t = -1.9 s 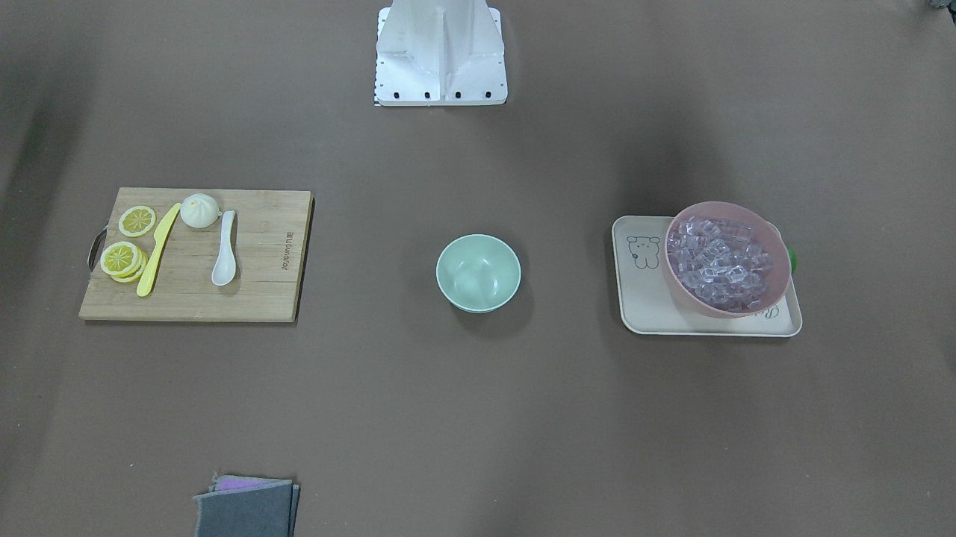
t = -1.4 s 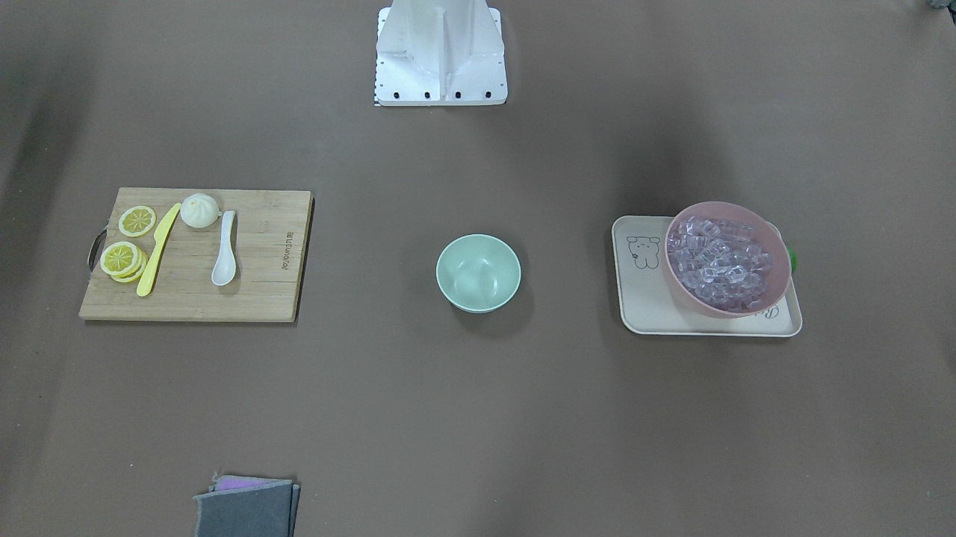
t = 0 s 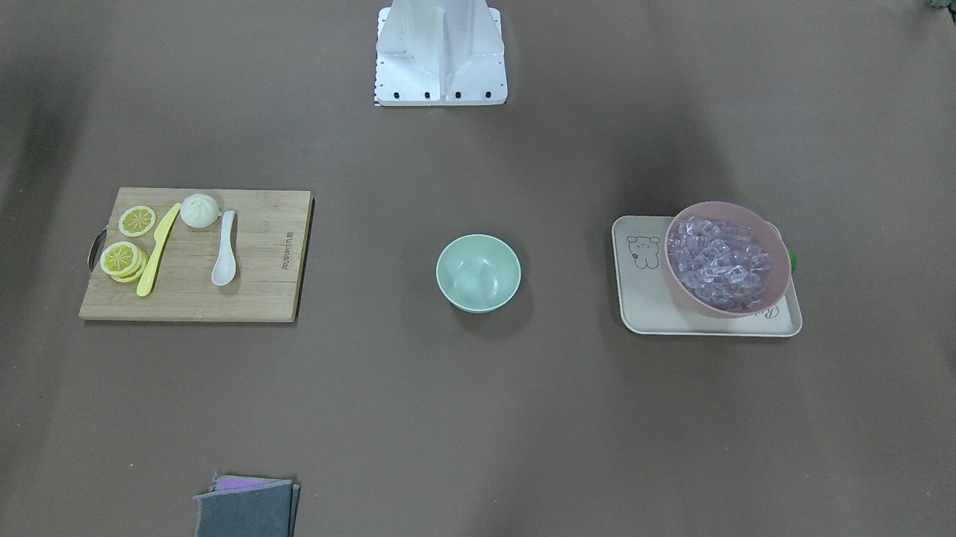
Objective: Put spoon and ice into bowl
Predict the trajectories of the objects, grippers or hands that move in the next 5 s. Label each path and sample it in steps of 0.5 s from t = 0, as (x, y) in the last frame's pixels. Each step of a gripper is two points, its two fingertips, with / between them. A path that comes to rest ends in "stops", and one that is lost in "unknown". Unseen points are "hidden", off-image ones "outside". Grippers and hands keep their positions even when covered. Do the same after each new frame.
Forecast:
robot's left gripper: outside outside outside/(902, 178) (876, 224)/(819, 207) (814, 238)/(764, 221) (791, 248)/(749, 235) (777, 256)/(739, 244) (773, 258)/(740, 247) (772, 258)/(741, 248) (761, 258)/(739, 251) (754, 257)/(741, 253)
robot's right gripper: outside outside outside outside outside (17, 207)/outside (35, 207)/outside (36, 207)/outside (39, 207)/outside (44, 207)/outside (48, 208)/outside

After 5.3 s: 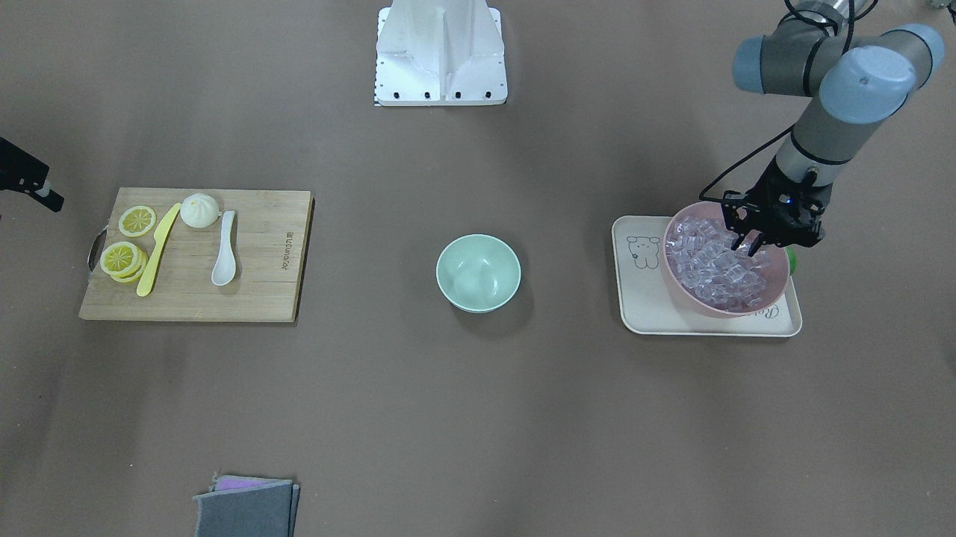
white ceramic spoon: (226, 251) (226, 251) (226, 251) (226, 251) (226, 251) (226, 251) (226, 251) (227, 252) (245, 252) (273, 252) (330, 248)
clear ice cube: (744, 249) (719, 244) (664, 248) (592, 258) (552, 262) (523, 262) (510, 261) (501, 260) (493, 266) (486, 277) (484, 280)
robot's left gripper: (748, 253)/(735, 248) (727, 243)/(713, 237) (672, 256)/(658, 251) (596, 264)/(583, 259) (546, 270)/(533, 265) (527, 267)/(514, 263) (519, 265)/(506, 261) (505, 262)/(493, 258) (511, 265)/(482, 255) (554, 263)/(509, 246) (654, 261)/(608, 242)
robot's right gripper: (63, 213)/(5, 230) (143, 231)/(85, 243) (206, 235)/(149, 245) (234, 230)/(181, 239) (244, 228)/(196, 236) (247, 232)/(206, 238) (249, 230)/(213, 236) (240, 232)/(228, 234) (241, 231)/(231, 233) (272, 232)/(262, 235) (343, 227)/(333, 231)

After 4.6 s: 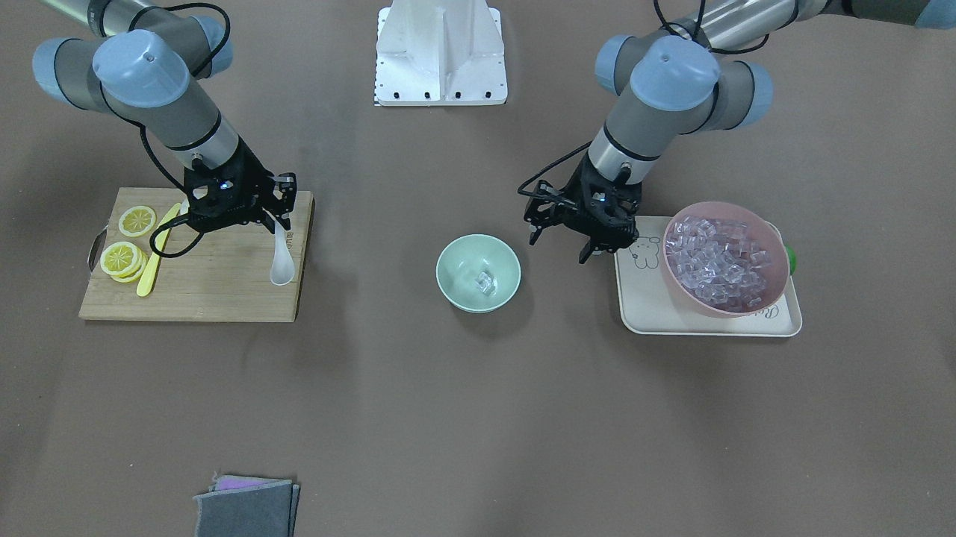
white ceramic spoon: (281, 252) (349, 246) (413, 241) (439, 252) (464, 263) (469, 269) stops
robot's left gripper: (578, 262)/(532, 245) (689, 261)/(642, 241) (752, 253)/(702, 230) (766, 254)/(715, 231) (789, 261)/(736, 238) (799, 266)/(745, 244) (825, 276)/(770, 255) (906, 273)/(845, 254) outside/(952, 210) outside outside
robot's right gripper: (289, 232)/(279, 235) (364, 223)/(353, 227) (408, 225)/(398, 230) (435, 239)/(426, 244) (459, 250)/(450, 255) (471, 242)/(445, 257) (466, 224)/(418, 250) (337, 246)/(276, 268) (139, 266)/(65, 286) outside outside

